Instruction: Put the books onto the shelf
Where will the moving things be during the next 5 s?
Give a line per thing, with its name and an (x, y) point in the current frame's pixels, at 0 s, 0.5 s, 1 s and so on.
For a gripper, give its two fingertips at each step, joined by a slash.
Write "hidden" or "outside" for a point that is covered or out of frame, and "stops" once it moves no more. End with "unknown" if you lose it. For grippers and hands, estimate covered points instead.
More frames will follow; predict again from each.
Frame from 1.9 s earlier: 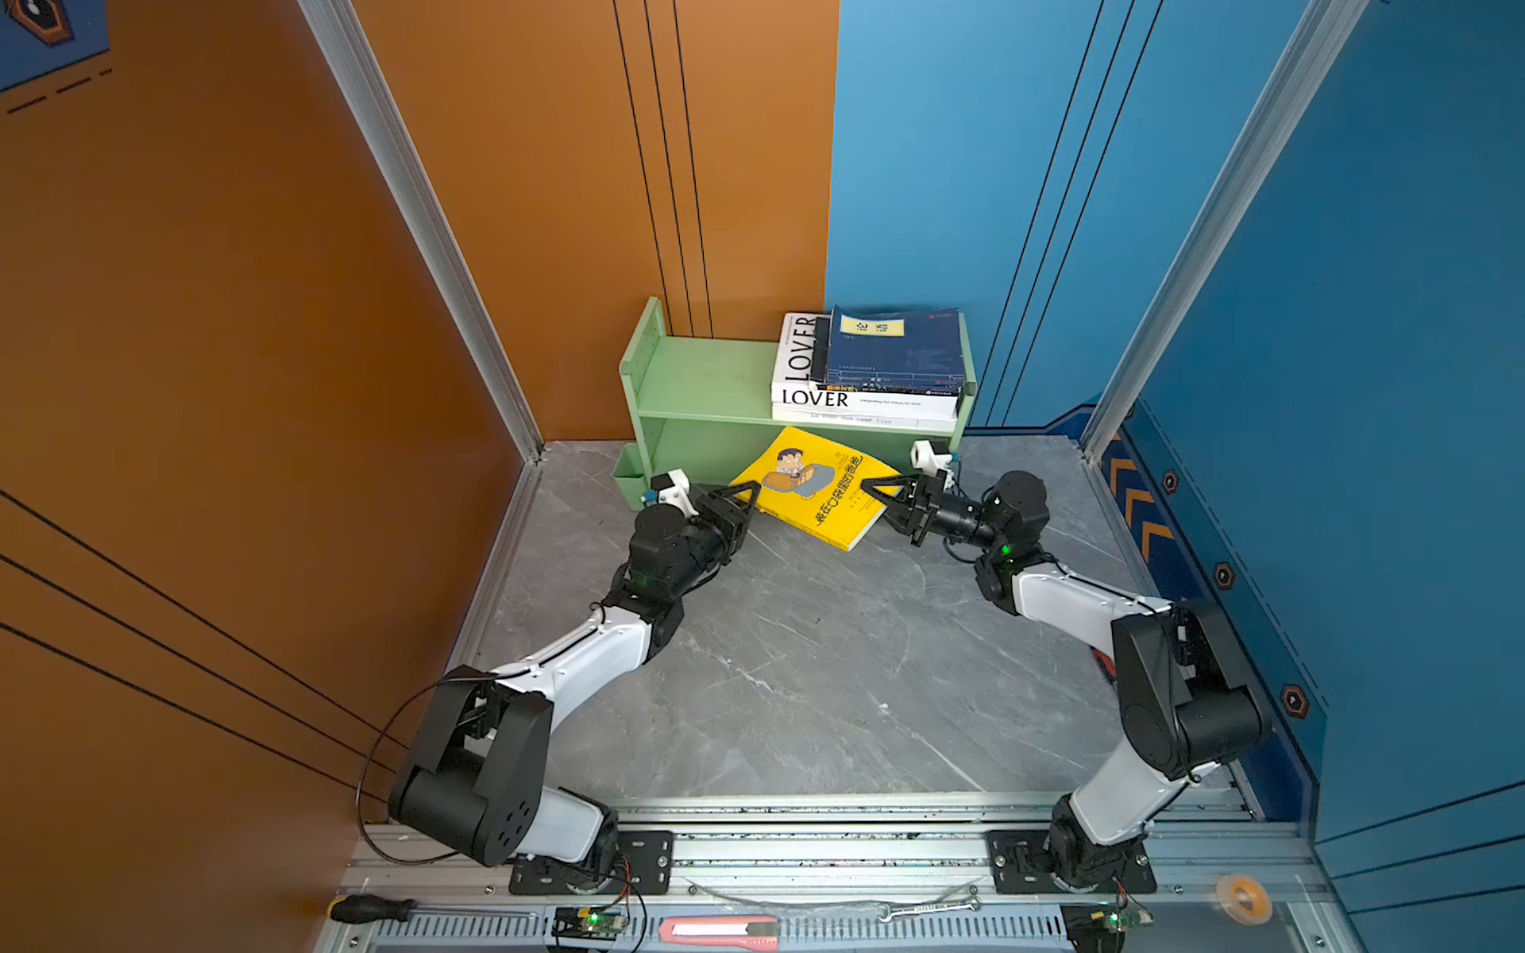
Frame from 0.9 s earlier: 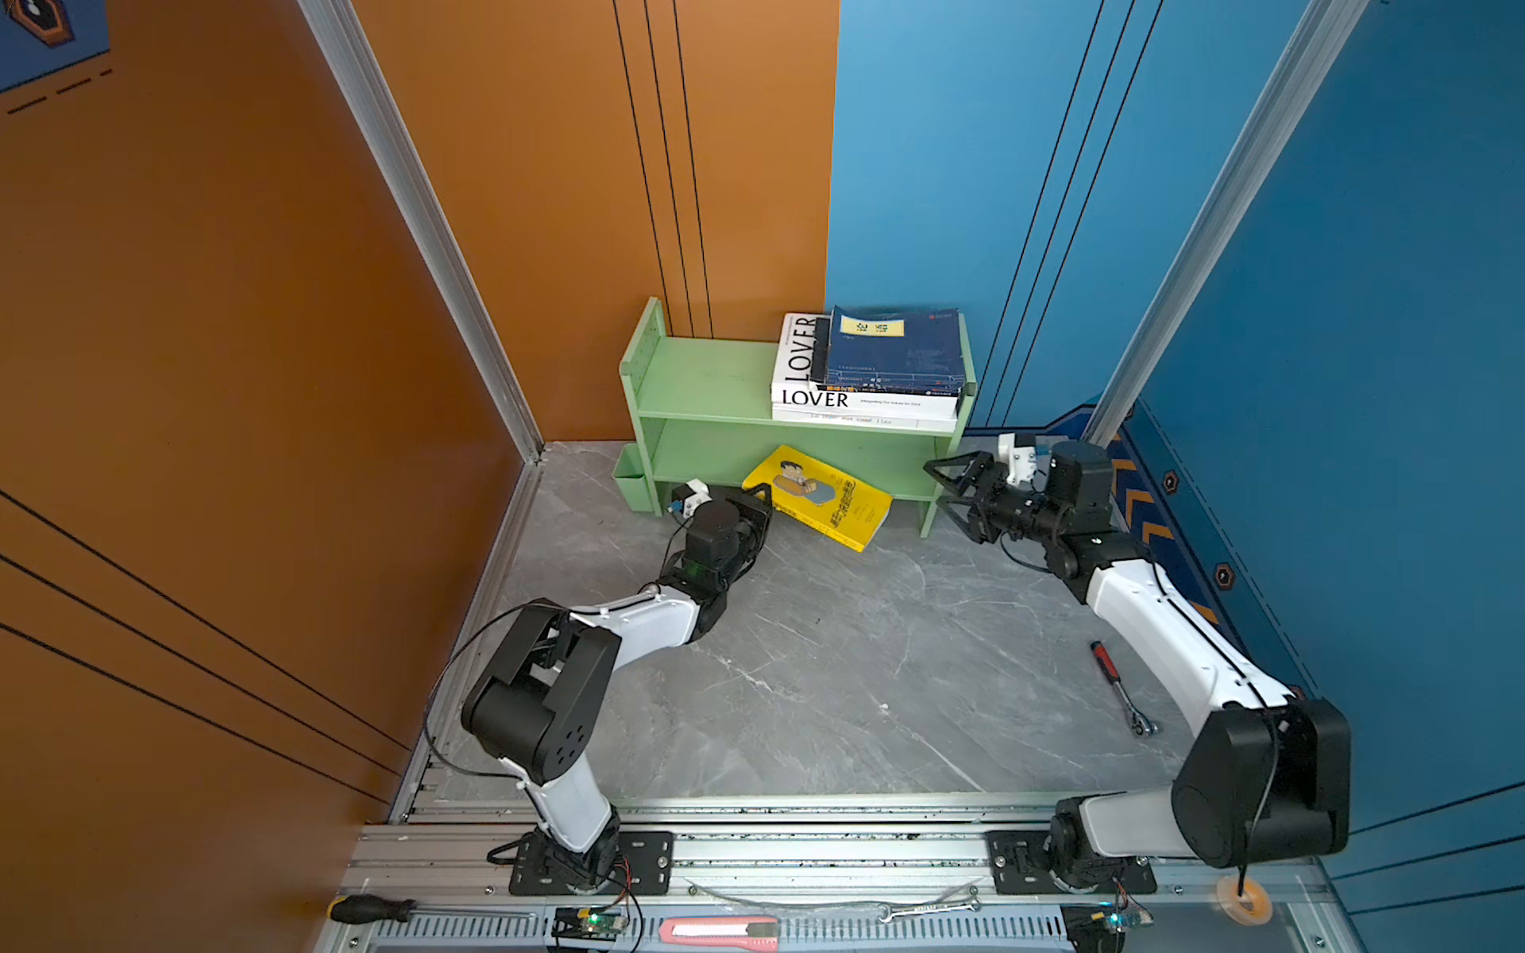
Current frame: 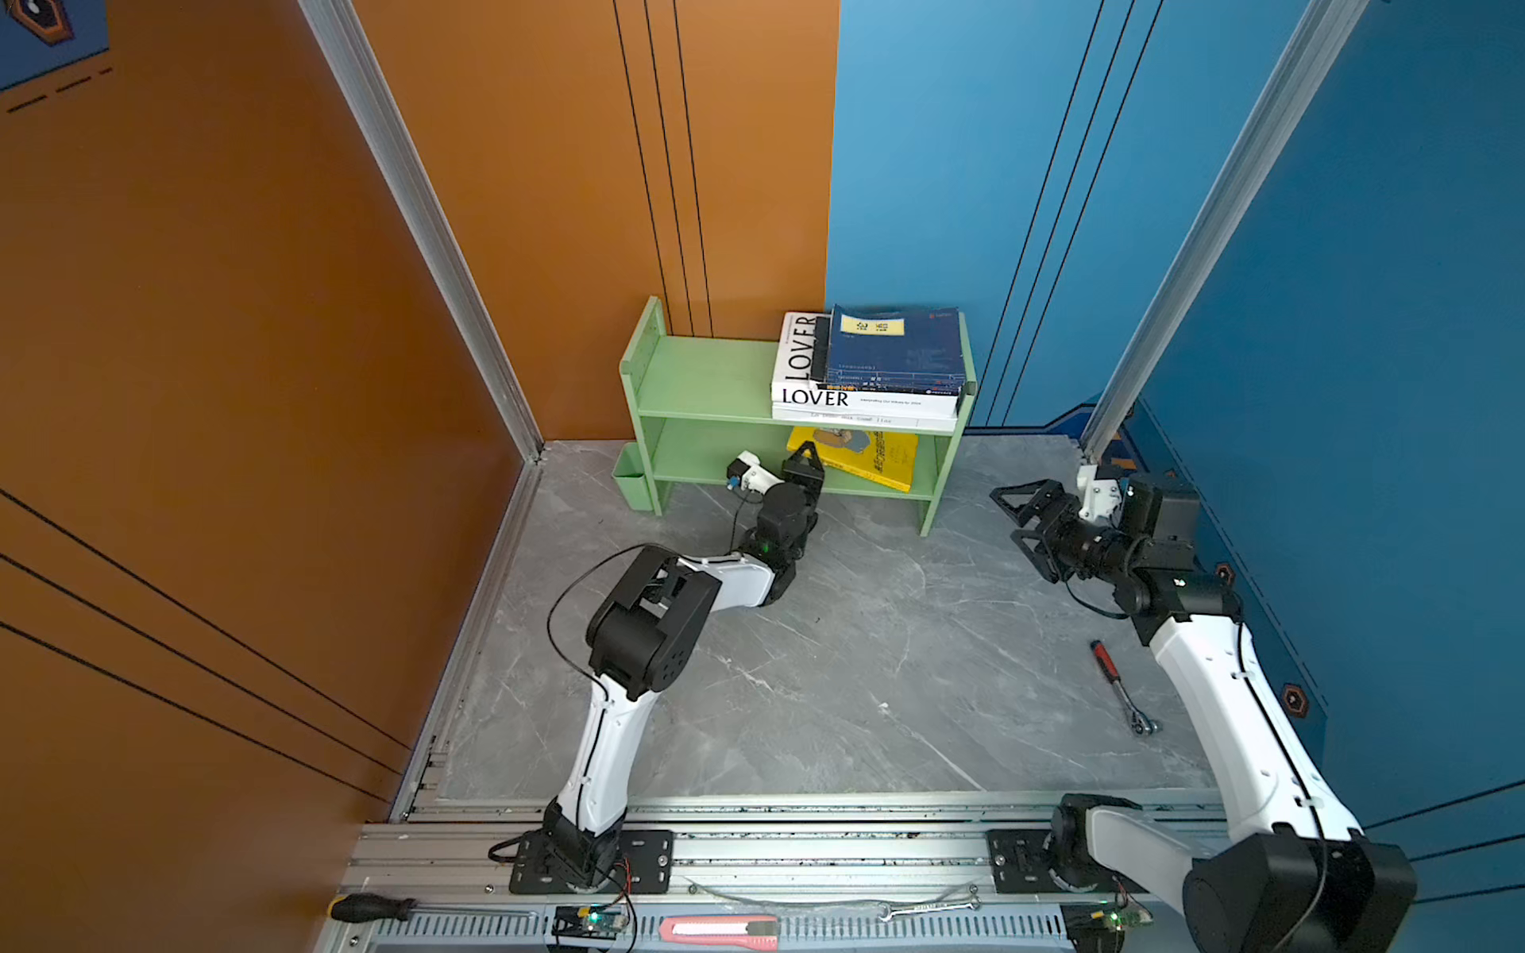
robot's left gripper: (810, 448)/(811, 443) (828, 454)/(830, 449) (829, 460)/(831, 455) (834, 464)/(836, 458) (835, 486)/(841, 472) (823, 501)/(833, 475) (785, 512)/(795, 482) (778, 516)/(802, 487) (746, 545)/(776, 516) (706, 559)/(737, 527) (687, 577)/(718, 543)
robot's right gripper: (994, 494)/(1013, 534) (1005, 499)/(1024, 541) (1001, 510)/(1021, 553) (993, 517)/(1014, 558) (994, 519)/(1016, 560) (992, 522)/(1015, 563) (995, 529)/(1019, 570) (940, 542)/(987, 564) (921, 514)/(968, 530) (923, 506)/(965, 522) (921, 500)/(959, 520)

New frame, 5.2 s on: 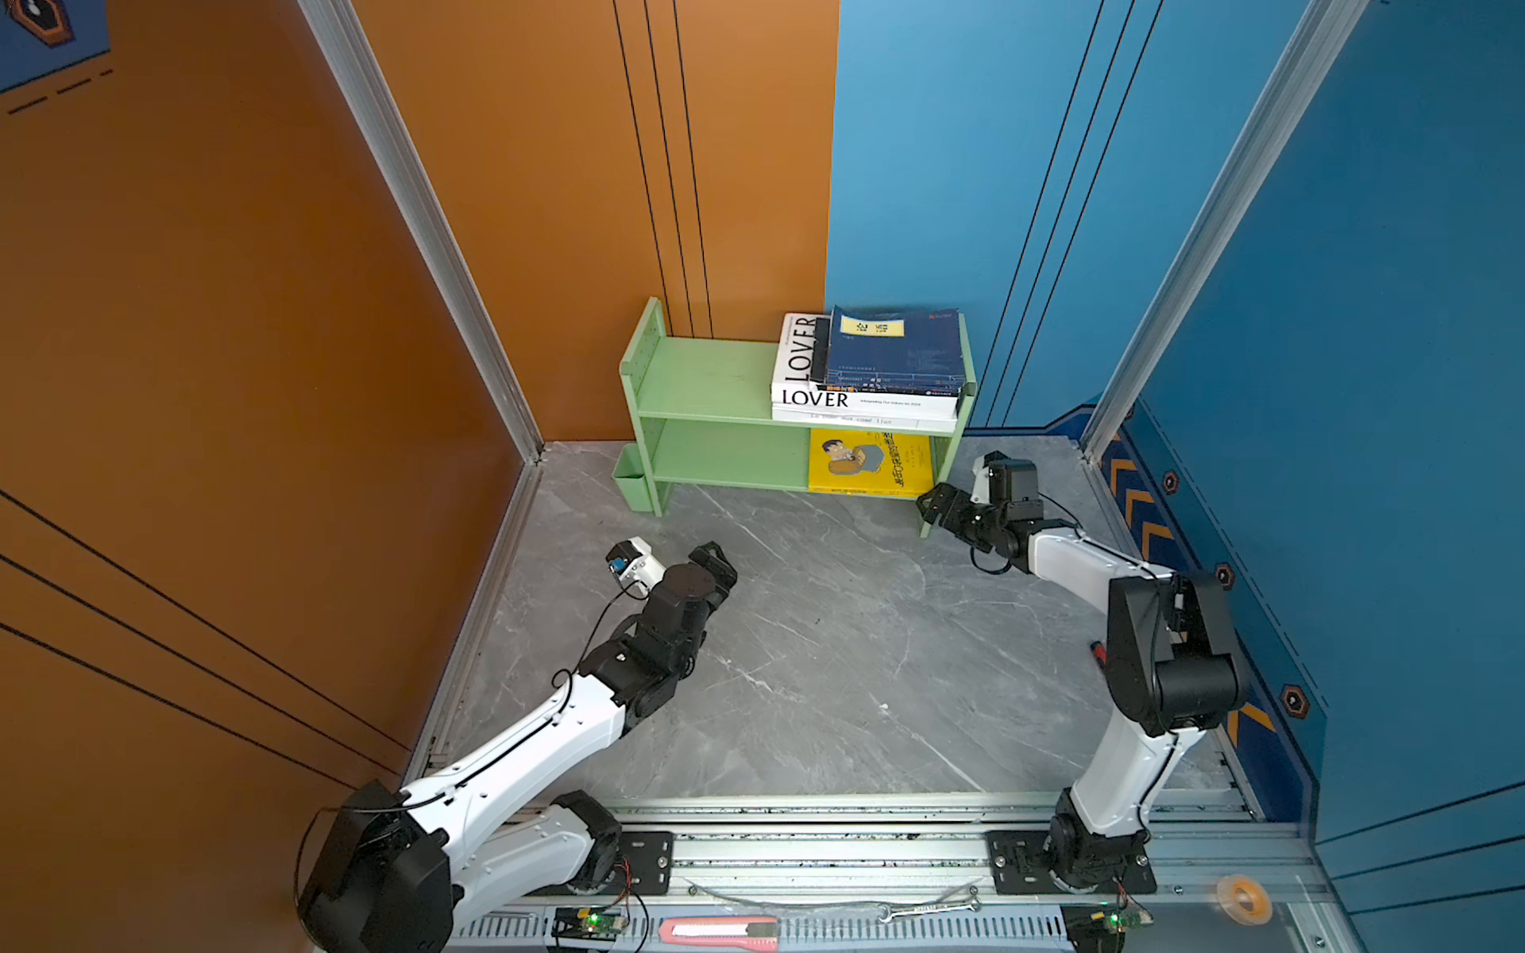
robot's left gripper: (684, 581)/(716, 546) (733, 559)/(775, 528) (783, 529)/(819, 495) (786, 537)/(816, 499) (788, 533)/(814, 494) (787, 532)/(813, 493) (792, 533)/(818, 493) (799, 532)/(823, 493) (800, 533)/(823, 493) (795, 506)/(815, 464) (787, 508)/(809, 467)
robot's right gripper: (920, 500)/(957, 521) (920, 494)/(957, 517) (918, 494)/(954, 519) (919, 493)/(954, 518) (924, 490)/(960, 515) (925, 489)/(961, 515) (931, 489)/(966, 515) (931, 502)/(967, 529) (943, 518)/(981, 546) (949, 529)/(989, 557) (950, 533)/(991, 561)

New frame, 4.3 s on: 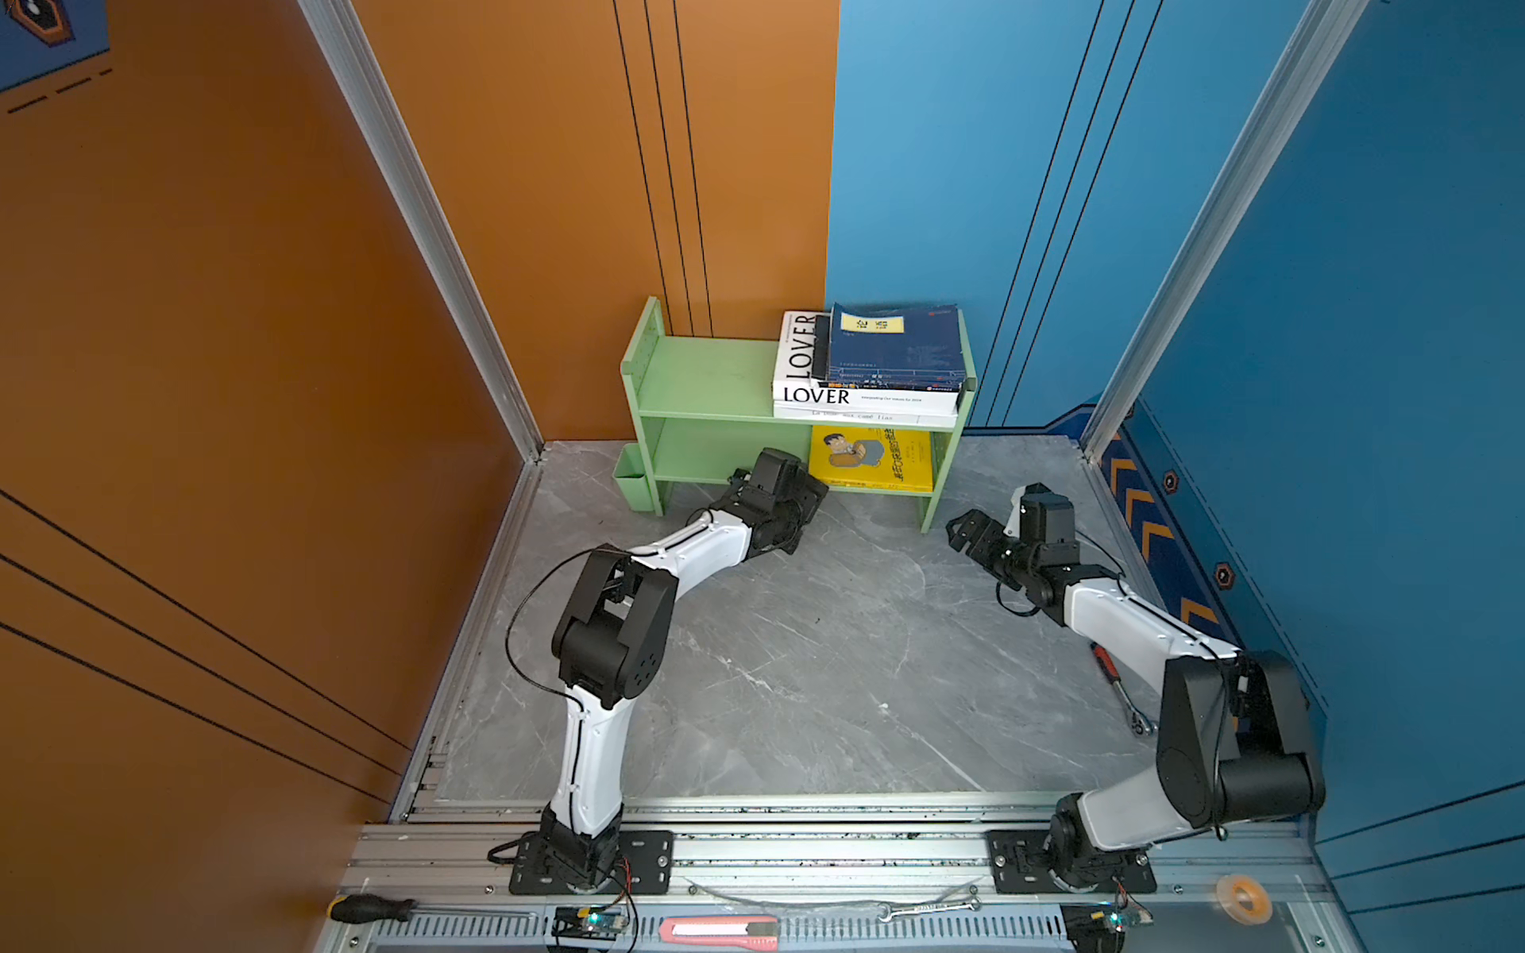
robot's left gripper: (799, 526)/(821, 485) (790, 512)/(810, 470) (782, 502)/(803, 461) (780, 508)/(799, 467) (786, 514)/(805, 473) (788, 517)/(808, 476) (786, 530)/(810, 490) (724, 536)/(766, 504) (557, 572)/(619, 545) (563, 604)/(623, 589) (577, 581)/(635, 572)
robot's right gripper: (949, 525)/(989, 553) (951, 535)/(992, 563) (945, 535)/(986, 562) (958, 530)/(1001, 559) (966, 536)/(1009, 566) (973, 543)/(1016, 574) (980, 552)/(1024, 584) (1006, 560)/(1054, 598) (1044, 580)/(1101, 619) (1057, 598)/(1119, 639) (1073, 600)/(1136, 643)

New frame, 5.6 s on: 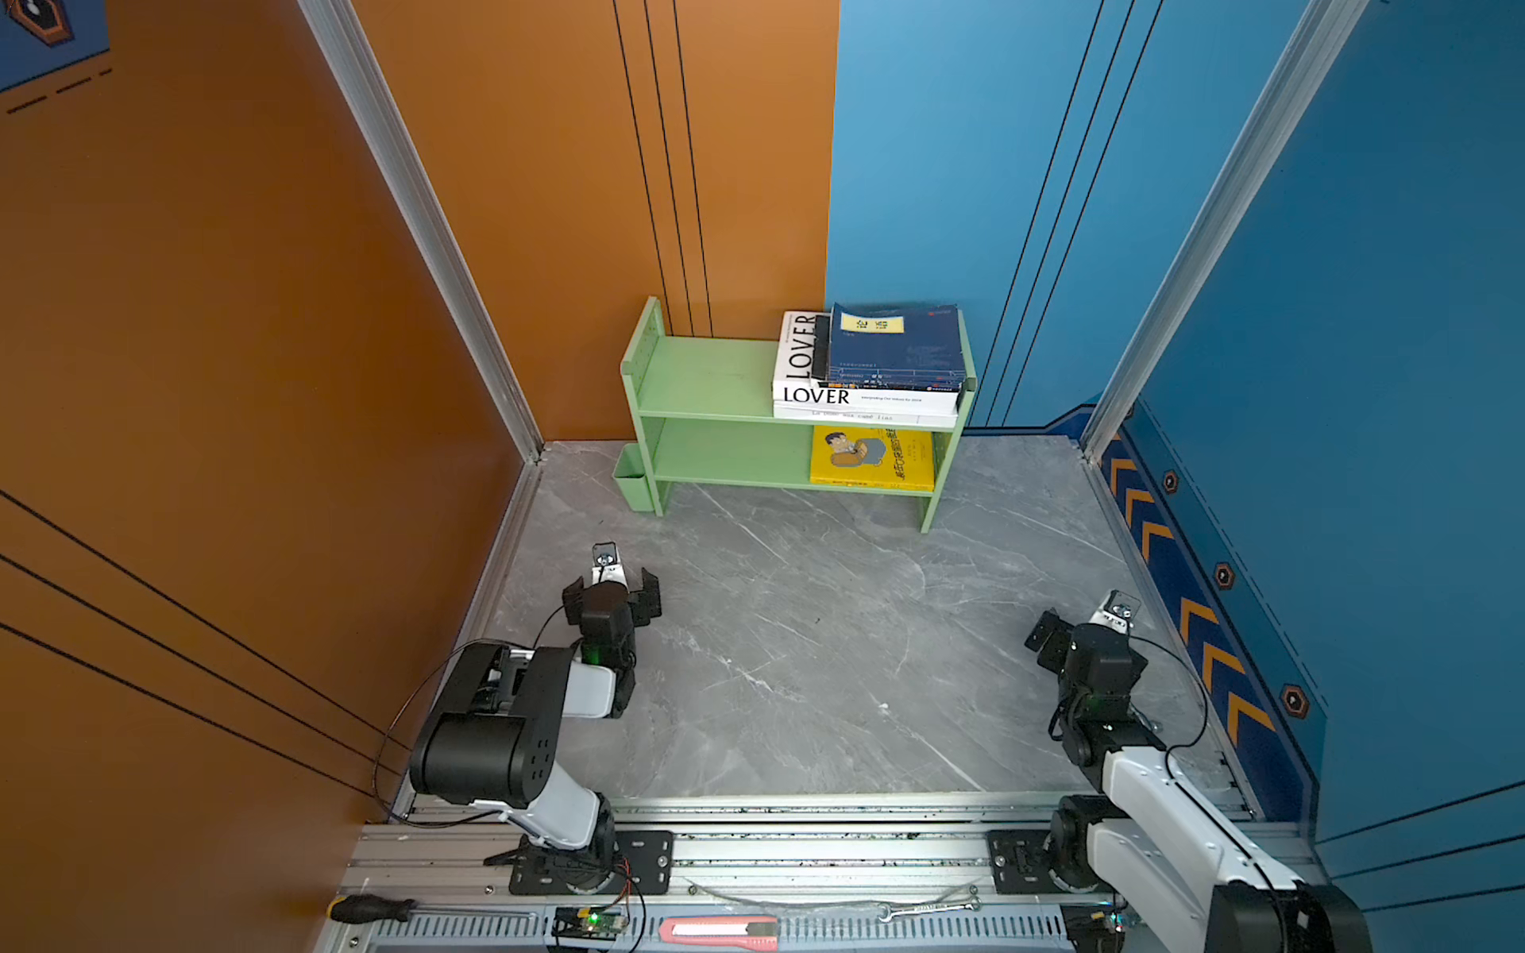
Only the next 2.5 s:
robot's right gripper: (1052, 613)/(1115, 643) (1015, 582)/(1076, 599) (995, 564)/(1054, 572) stops

